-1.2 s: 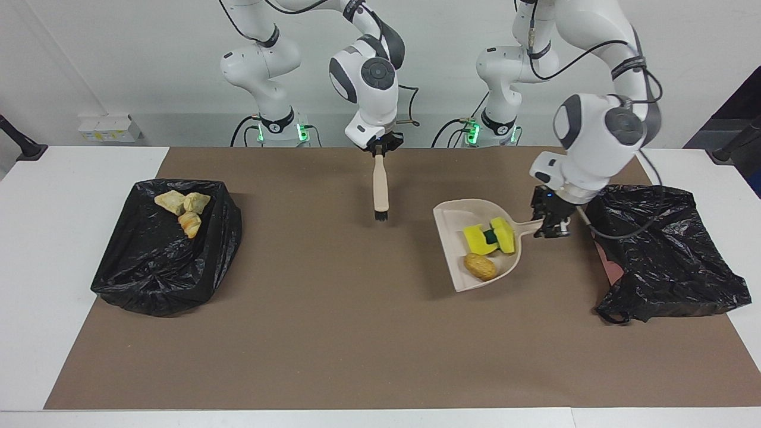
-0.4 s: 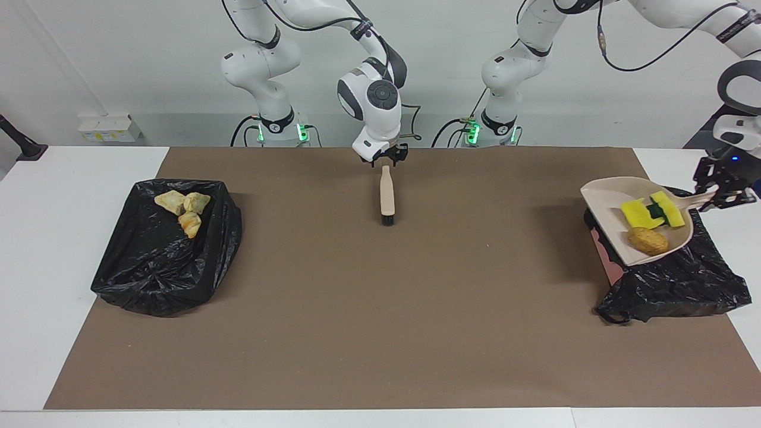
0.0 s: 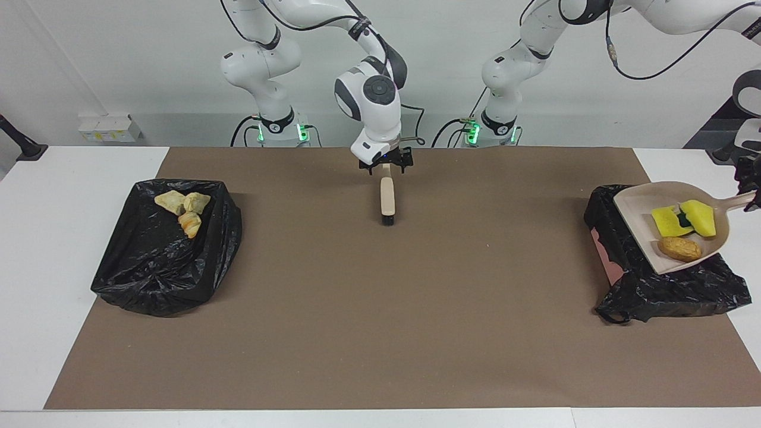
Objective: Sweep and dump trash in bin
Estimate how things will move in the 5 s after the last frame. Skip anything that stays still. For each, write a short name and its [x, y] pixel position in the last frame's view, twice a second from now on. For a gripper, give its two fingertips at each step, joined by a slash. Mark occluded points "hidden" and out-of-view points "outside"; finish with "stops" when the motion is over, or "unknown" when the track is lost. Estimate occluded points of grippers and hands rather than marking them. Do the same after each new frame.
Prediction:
beige dustpan: [675, 225] [703, 228] [718, 220] [692, 214] [655, 210] [622, 207] [569, 220] [546, 231] [489, 246] [423, 266] [410, 274]
yellow-green sponge: [669, 221] [685, 230] [667, 242] [660, 247] [659, 250] stops
yellow-green sponge: [698, 218] [712, 233] [678, 233] [668, 233] stops
golden-brown bread roll: [680, 248] [697, 256] [663, 264] [651, 267] stops
robot's left gripper: [743, 197]/[752, 208] outside outside outside outside [666, 158]/[677, 167] [591, 168]/[603, 175] [547, 180]/[560, 184] [487, 192]/[500, 196] [430, 213]/[442, 216] [410, 222]/[421, 223]
robot's right gripper: [371, 174]/[400, 172] [337, 198]/[370, 200] [289, 217]/[323, 219] [221, 222]/[259, 224] [180, 176]/[221, 179] [176, 148]/[218, 151] [172, 139]/[214, 142] stops

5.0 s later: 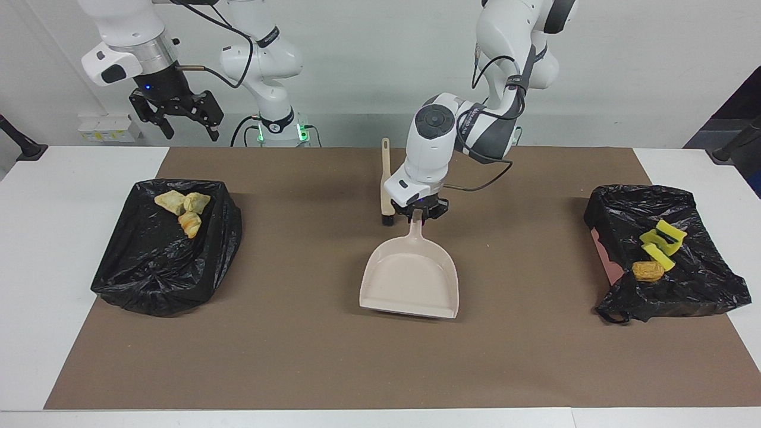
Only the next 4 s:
robot's left gripper: [410, 221]/[422, 223] [394, 232]/[405, 232] [390, 233]/[417, 233] [445, 241]/[481, 240] [528, 241]/[567, 243] [586, 221]/[626, 223] [583, 199]/[622, 198] [591, 176]/[631, 176] [589, 164]/[629, 165]
robot's right gripper: [173, 136]/[215, 138] [173, 137]/[215, 139] [173, 137]/[214, 139] [161, 143]/[202, 145] stops

